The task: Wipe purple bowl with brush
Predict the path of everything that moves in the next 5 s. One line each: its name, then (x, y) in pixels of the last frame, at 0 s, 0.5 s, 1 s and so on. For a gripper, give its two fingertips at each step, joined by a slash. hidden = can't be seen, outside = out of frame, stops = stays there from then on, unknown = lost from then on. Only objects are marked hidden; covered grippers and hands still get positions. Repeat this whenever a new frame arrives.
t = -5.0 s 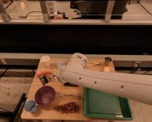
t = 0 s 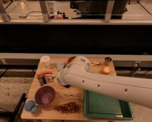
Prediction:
small dark brush: (44, 80) (44, 81) (43, 82) (43, 84) (45, 89) (45, 88) (45, 84) (43, 82) (41, 82) (42, 86) (43, 89)
robot's right gripper: (57, 78)/(58, 78) (57, 78)/(58, 78) (56, 79)/(57, 78) (55, 81)/(56, 80) (55, 83)/(55, 82) (55, 81)/(56, 80) (54, 77)/(55, 76) (51, 74)/(52, 73) (50, 76)/(51, 75) (52, 79)/(52, 78) (52, 80)/(52, 79)

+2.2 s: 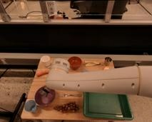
small dark brush: (45, 90) (45, 86) (45, 83) (42, 81) (41, 84) (42, 87) (43, 89) (44, 89) (44, 89) stops
robot's right gripper: (55, 83)/(55, 82) (55, 78)/(56, 77) (53, 76)/(54, 75) (50, 75)/(51, 74) (50, 77)/(51, 76) (52, 80)/(52, 79) (52, 80)/(53, 79) (54, 81)/(54, 80) (56, 81)/(56, 80) (54, 81)/(54, 80) (52, 81)/(53, 80)

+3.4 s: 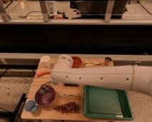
small dark brush: (44, 89) (44, 89) (44, 89) (44, 88) (45, 88) (45, 87) (45, 87) (44, 88) (43, 91) (42, 94) (42, 96)
robot's right gripper: (53, 80)/(54, 79) (56, 81)/(56, 80) (55, 81)/(55, 80) (52, 81)/(53, 80) (54, 79)/(55, 78) (55, 78)/(55, 77) (56, 77)/(56, 76) (53, 79)/(53, 78) (51, 83)/(52, 82) (51, 85)/(51, 84) (51, 86)/(51, 85)

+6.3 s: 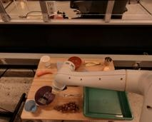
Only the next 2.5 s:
small dark brush: (45, 99) (47, 98) (48, 97) (48, 95) (47, 93) (46, 93)
robot's right gripper: (54, 89)/(54, 88) (55, 88)/(56, 87) (57, 87)/(57, 86) (57, 85)/(57, 84) (55, 83)/(55, 82) (52, 83)/(52, 82)

